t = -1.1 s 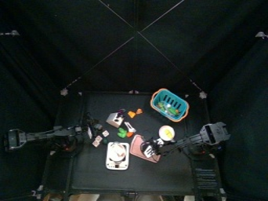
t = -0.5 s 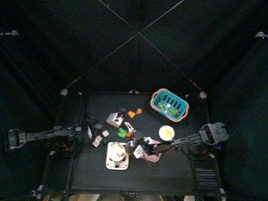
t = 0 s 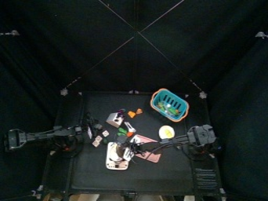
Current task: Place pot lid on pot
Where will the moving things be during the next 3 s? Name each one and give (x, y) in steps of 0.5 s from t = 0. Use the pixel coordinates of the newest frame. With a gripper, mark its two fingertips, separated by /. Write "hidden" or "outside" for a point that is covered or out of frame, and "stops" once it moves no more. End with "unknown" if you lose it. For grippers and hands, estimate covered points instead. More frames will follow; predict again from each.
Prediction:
right gripper: (122, 153)/(128, 141) (119, 155)/(123, 143) (117, 157)/(119, 145) stops

